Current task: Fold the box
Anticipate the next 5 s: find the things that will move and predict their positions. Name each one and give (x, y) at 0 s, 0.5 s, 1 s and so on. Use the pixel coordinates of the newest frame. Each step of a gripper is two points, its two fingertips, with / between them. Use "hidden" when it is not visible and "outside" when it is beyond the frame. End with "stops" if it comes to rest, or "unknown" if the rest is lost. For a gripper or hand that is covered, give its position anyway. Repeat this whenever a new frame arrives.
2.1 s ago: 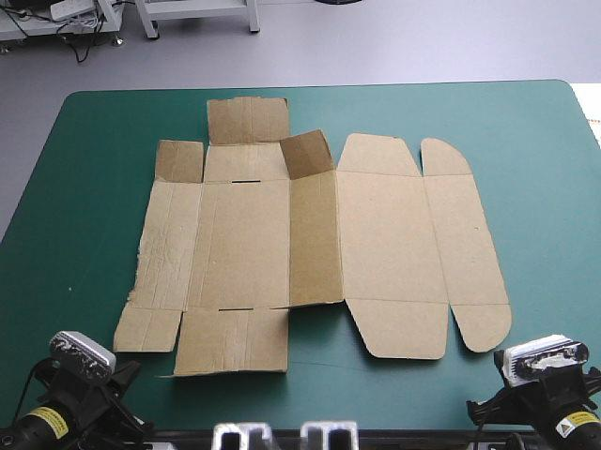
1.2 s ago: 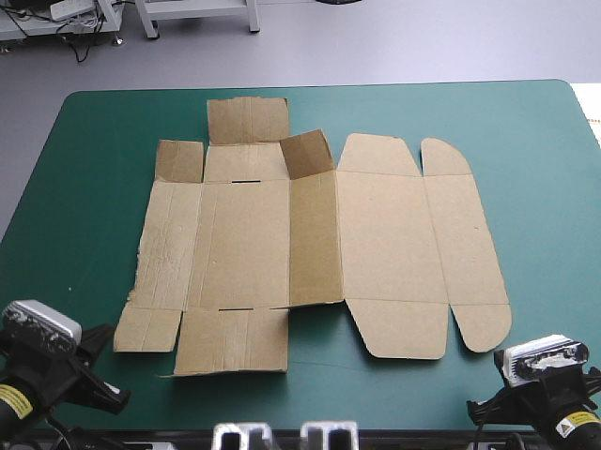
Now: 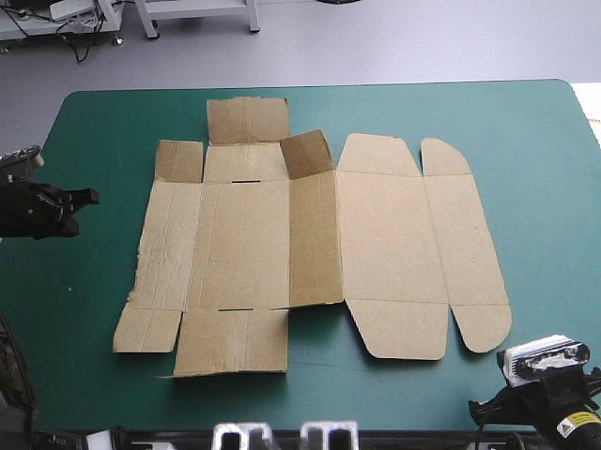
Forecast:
brown cardboard box: (308, 239) (308, 239) (308, 239) (308, 239) (310, 238) (312, 223) (313, 205) (349, 220) (343, 268) (349, 273) (354, 278)
left gripper: (71, 221)/(77, 230) (96, 237)/(80, 246) (122, 247)/(102, 259) (148, 258)/(125, 271) (167, 263)/(144, 280) (175, 230)/(160, 242) (181, 190)/(176, 194) (237, 140)/(233, 135) (267, 160)/(267, 152) (280, 168)/(280, 161) (294, 176)/(294, 170)
right gripper: (499, 354)/(503, 352) (502, 354)/(507, 352) (504, 354)/(509, 352) (506, 354)/(511, 352) (506, 354)/(511, 352) (506, 354)/(511, 352) (506, 354)/(511, 352) (506, 354)/(511, 352) (507, 351)/(512, 348) (505, 266)/(510, 263) (504, 182)/(507, 178)

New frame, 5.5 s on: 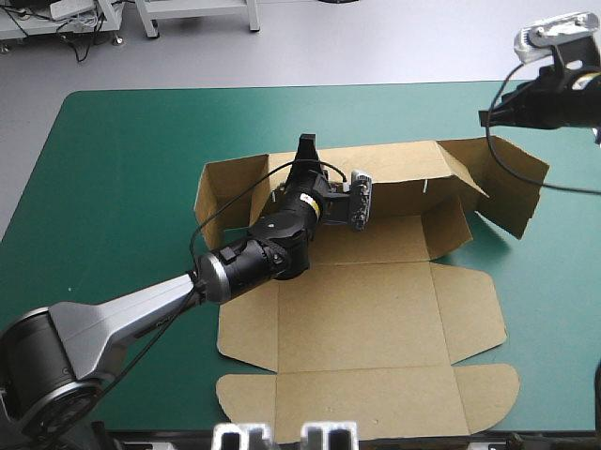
brown cardboard box: (360, 283) (360, 283) (360, 283) (356, 283) (357, 283) (357, 283) (356, 284) (354, 285) (352, 285) (349, 287) (347, 289)
right gripper: (502, 101)/(505, 97) (489, 122)/(491, 118) (475, 143)/(477, 139) (485, 163)/(486, 159) (499, 144)/(500, 140) (491, 136)/(492, 132) (477, 159)/(478, 155) (468, 187)/(468, 183) (450, 214)/(450, 210) (435, 230)/(436, 222) (428, 240)/(438, 227)

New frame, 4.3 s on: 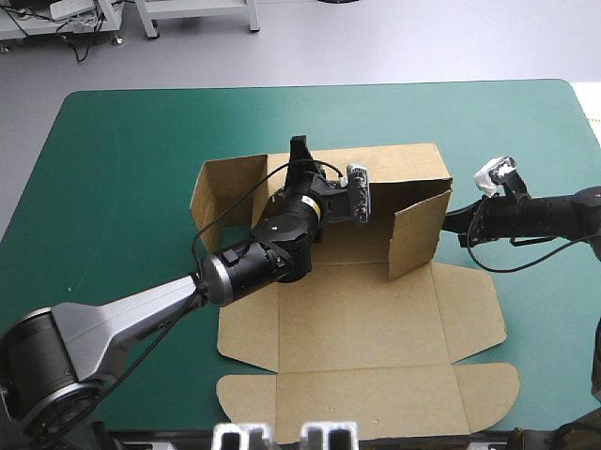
brown cardboard box: (351, 286) (347, 289) (348, 289) (351, 283) (357, 284) (365, 288) (372, 292) (324, 290) (319, 291) (342, 289) (358, 286)
left gripper: (301, 185)/(301, 180) (300, 185)/(300, 180) (300, 185)/(300, 180) (300, 185)/(300, 180) (305, 193)/(303, 181) (312, 206)/(307, 182) (318, 218)/(309, 182) (216, 178)/(189, 157) (132, 163)/(100, 153) (122, 180)/(110, 177) (131, 186)/(126, 184)
right gripper: (438, 226)/(438, 221) (432, 234)/(435, 223) (424, 246)/(441, 231) (423, 212)/(446, 204) (421, 198)/(443, 192) (420, 194)/(436, 190) (417, 189)/(429, 188) (378, 191)/(387, 189) (376, 195)/(384, 193) (391, 194)/(398, 192) (401, 174)/(418, 174)

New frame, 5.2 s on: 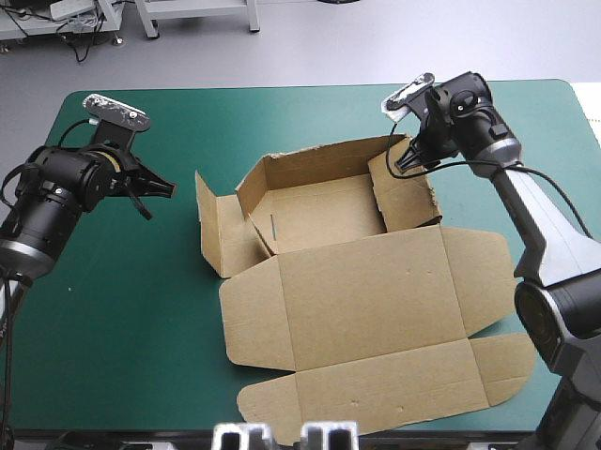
brown cardboard box: (366, 286) (366, 286) (366, 286) (366, 285) (366, 269) (361, 220) (353, 171) (344, 173) (347, 170) (351, 166) (356, 162)
left gripper: (131, 187)/(126, 185) (130, 196)/(124, 194) (128, 204)/(122, 203) (126, 204)/(121, 202) (99, 171)/(94, 168) (97, 142)/(94, 142) (115, 128)/(113, 132) (116, 123)/(114, 126) (147, 116)/(145, 120) (182, 109)/(181, 113) (218, 102)/(217, 107)
right gripper: (408, 165)/(431, 166) (408, 173)/(431, 171) (408, 181)/(431, 176) (411, 185)/(425, 182) (405, 159)/(412, 158) (421, 104)/(429, 103) (453, 52)/(460, 52) (478, 35)/(485, 35) (466, 29)/(473, 29) (447, 26)/(455, 26) (428, 23)/(436, 23)

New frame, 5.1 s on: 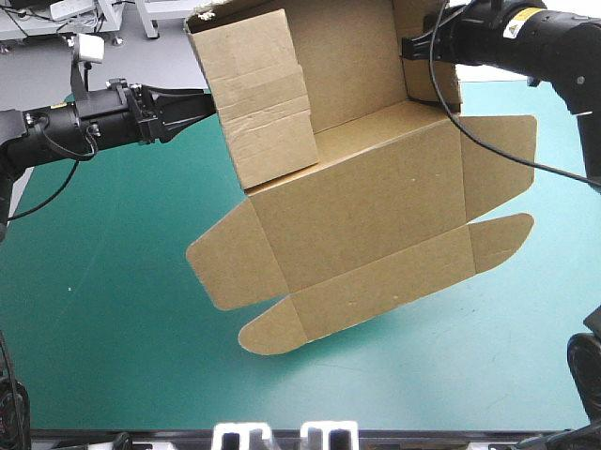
brown cardboard box: (357, 161) (353, 159) (348, 155) (340, 147) (337, 140) (340, 141) (347, 144) (351, 134) (349, 129) (348, 125) (344, 122)
left gripper: (224, 101)/(223, 106) (225, 100)/(224, 105) (225, 100)/(223, 104) (216, 105)/(209, 101) (209, 104)/(194, 96) (185, 79)/(166, 70) (133, 41)/(121, 34) (111, 40)/(107, 38) (149, 56)/(146, 57) (189, 70)/(187, 72) (214, 78)/(213, 78)
right gripper: (425, 22)/(433, 22) (419, 24)/(427, 24) (414, 24)/(422, 24) (414, 24)/(422, 24) (417, 24)/(425, 24) (425, 28)/(432, 28) (440, 26)/(448, 26) (461, 12)/(468, 12) (456, 8)/(464, 8) (448, 6)/(455, 6) (434, 7)/(441, 7)

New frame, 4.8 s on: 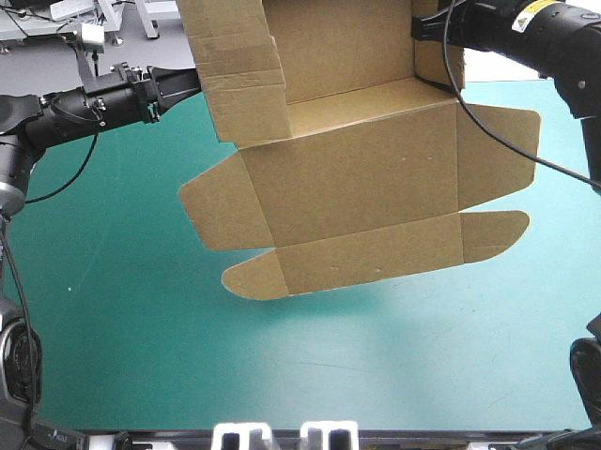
brown cardboard box: (349, 124) (336, 118) (333, 121) (317, 136) (313, 166) (287, 232) (303, 259) (307, 294) (316, 298) stops
left gripper: (217, 76)/(215, 79) (212, 81)/(209, 76) (234, 82)/(218, 79) (241, 59)/(210, 56) (234, 80)/(210, 77) (210, 136)/(196, 136) (220, 184)/(211, 185) (234, 217)/(226, 218) (243, 225)/(230, 225) (249, 219)/(224, 217) (247, 173)/(221, 177)
right gripper: (439, 7)/(446, 7) (426, 9)/(434, 9) (420, 14)/(427, 14) (419, 35)/(426, 35) (419, 61)/(426, 61) (379, 113)/(386, 113) (370, 146)/(378, 145) (377, 192)/(385, 191) (376, 200)/(390, 197) (371, 194)/(399, 187) (382, 161)/(412, 155)

